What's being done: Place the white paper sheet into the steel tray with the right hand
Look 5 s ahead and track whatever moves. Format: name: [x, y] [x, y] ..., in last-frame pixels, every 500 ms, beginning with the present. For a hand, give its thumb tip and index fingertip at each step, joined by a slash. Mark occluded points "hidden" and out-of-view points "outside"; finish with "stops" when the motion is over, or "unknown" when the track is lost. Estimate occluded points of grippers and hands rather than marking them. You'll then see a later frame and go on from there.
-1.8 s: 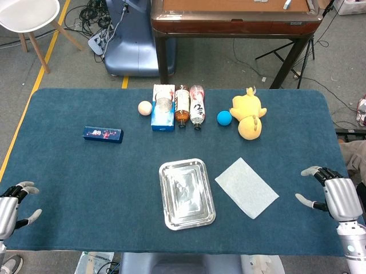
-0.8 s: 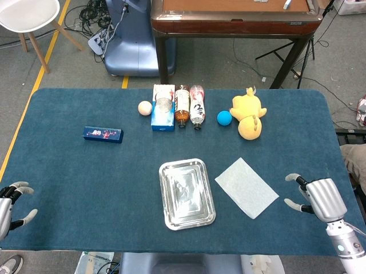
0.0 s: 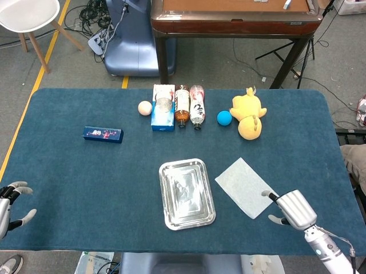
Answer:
white paper sheet: [247, 188] [247, 188] [247, 188] [247, 188] [246, 187] [244, 183] [242, 178] [241, 174] [236, 166] [222, 161] [205, 160]
left robot hand: [35, 210]/[32, 191] [34, 210]/[31, 191] [34, 210]/[31, 191] [34, 210]/[31, 191] [34, 210]/[30, 191] [34, 210]/[30, 191] [33, 210]/[29, 191] [33, 210]/[29, 193] [31, 210]/[26, 193] [27, 209]/[22, 192] [24, 209]/[19, 192]
right robot hand: [269, 216]/[262, 194] [264, 220]/[255, 200] [261, 220]/[252, 200] [259, 218]/[251, 199] [256, 215]/[249, 197] [252, 210]/[249, 195] [250, 204]/[249, 194] [248, 197]/[248, 190] [241, 186]/[243, 180] [224, 176]/[227, 171] [207, 171]/[209, 165]

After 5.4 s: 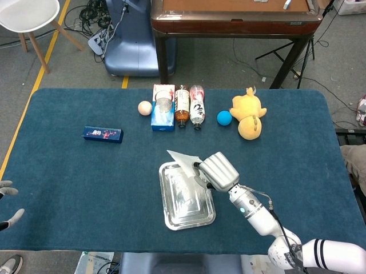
white paper sheet: [192, 167] [187, 179] [187, 184] [186, 186] [186, 187] [186, 190] [186, 191] stops
left robot hand: [24, 210]/[18, 192] [23, 210]/[17, 192] [22, 210]/[16, 192] [21, 209]/[15, 192] [14, 208]/[7, 193] [10, 208]/[2, 193] [9, 208]/[0, 194] [9, 208]/[0, 194] [12, 208]/[5, 194] [17, 208]/[10, 194] [30, 209]/[25, 196]
right robot hand: [195, 178]/[196, 171] [188, 188]/[188, 182] [189, 194]/[188, 187] [188, 196]/[187, 190] [188, 199]/[186, 192] [188, 207]/[184, 195] [188, 213]/[179, 196] [188, 216]/[175, 195] [205, 207]/[195, 187] [227, 194]/[222, 177] [276, 194]/[279, 176]

